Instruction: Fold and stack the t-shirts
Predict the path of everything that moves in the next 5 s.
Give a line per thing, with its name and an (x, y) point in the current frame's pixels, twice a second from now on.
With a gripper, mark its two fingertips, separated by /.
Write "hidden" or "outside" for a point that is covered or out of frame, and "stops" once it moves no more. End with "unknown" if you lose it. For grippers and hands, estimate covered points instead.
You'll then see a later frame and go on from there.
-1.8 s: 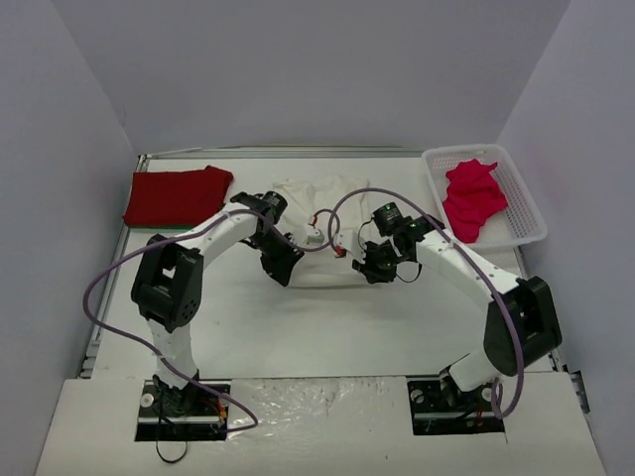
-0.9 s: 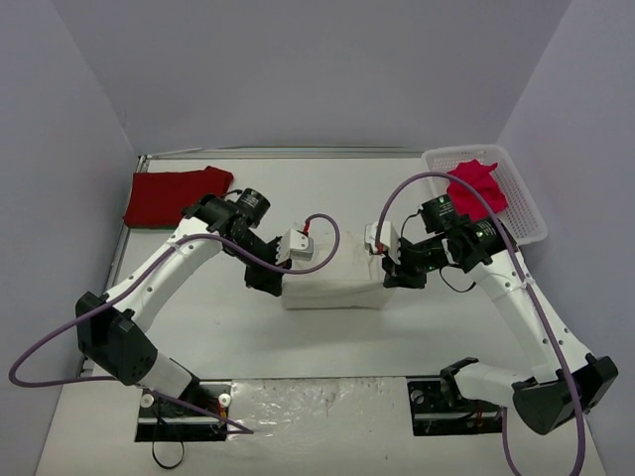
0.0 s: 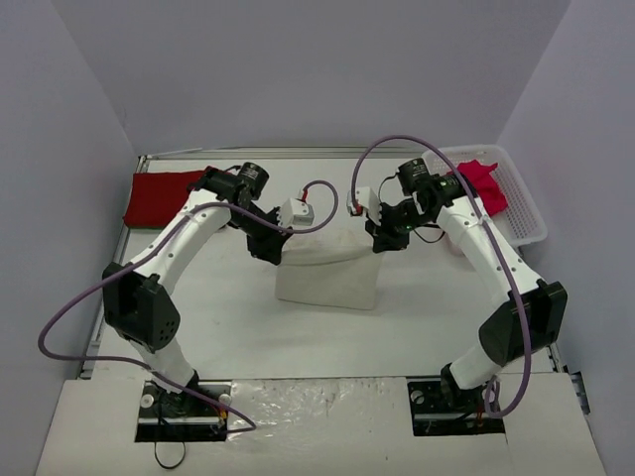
white t-shirt: (328, 271) (325, 264) (324, 259) (327, 255) (328, 253) (328, 253) (328, 253) (328, 253) (328, 253) (328, 253) (332, 249)
robot's left gripper: (278, 263)/(278, 263) (281, 241)/(281, 241) (282, 237)/(283, 237) (283, 234)/(284, 235) (275, 231)/(278, 237) (236, 210)/(244, 215) (206, 240)/(216, 242) (203, 245)/(215, 248) (200, 243)/(216, 247) (190, 241)/(208, 243) (182, 238)/(202, 240)
robot's right gripper: (374, 249)/(374, 249) (369, 226)/(369, 226) (363, 224)/(363, 224) (361, 222)/(361, 222) (371, 217)/(373, 210) (358, 215)/(361, 208) (309, 251)/(309, 251) (297, 275)/(297, 275) (296, 273)/(296, 267) (288, 300)/(288, 291) (286, 290)/(286, 279)

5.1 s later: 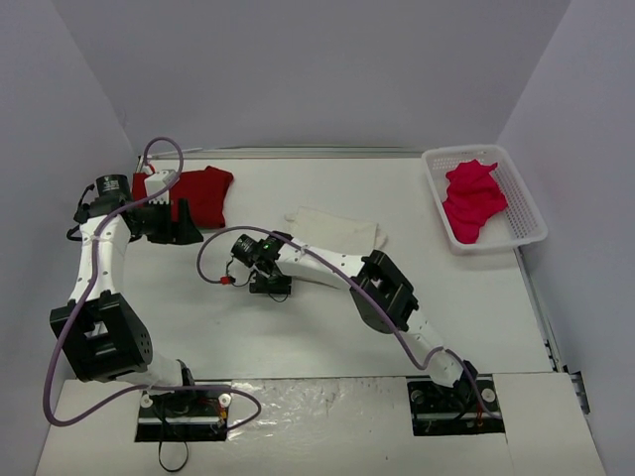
robot's left gripper: (182, 238)/(202, 240) (186, 239)/(204, 241) (187, 240)/(205, 241) (187, 240)/(205, 241) (189, 242)/(207, 242) (210, 251)/(225, 242) (247, 264)/(257, 249) (264, 275)/(276, 258) (281, 271)/(294, 255) (292, 266)/(305, 251) (306, 267)/(307, 267)
robot's right gripper: (286, 289)/(286, 278) (288, 281)/(288, 279) (281, 291)/(281, 283) (296, 274)/(296, 262) (295, 275)/(295, 272) (299, 273)/(299, 273) (302, 270)/(302, 270) (303, 271)/(303, 270) (302, 267)/(302, 267) (300, 268)/(300, 267) (304, 274)/(304, 265)

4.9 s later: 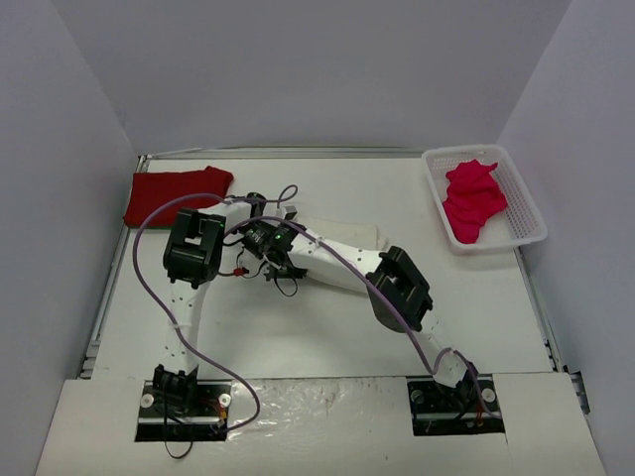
white t-shirt: (331, 253) (325, 250) (318, 248) (286, 213) (241, 200) (231, 192) (224, 184) (217, 179) (210, 176) (201, 186) (196, 188)
robot's left gripper: (306, 267)/(307, 266) (305, 269)/(306, 268) (291, 252)/(292, 252) (262, 209)/(263, 209) (214, 199)/(215, 200) (205, 181)/(206, 181) (197, 179)/(198, 180) (191, 172)/(192, 173) (180, 172)/(181, 173) (170, 182)/(172, 183) (160, 180)/(161, 180)
robot's right gripper: (303, 270)/(303, 269) (345, 293)/(345, 258) (376, 289)/(385, 258) (371, 307)/(380, 285) stops

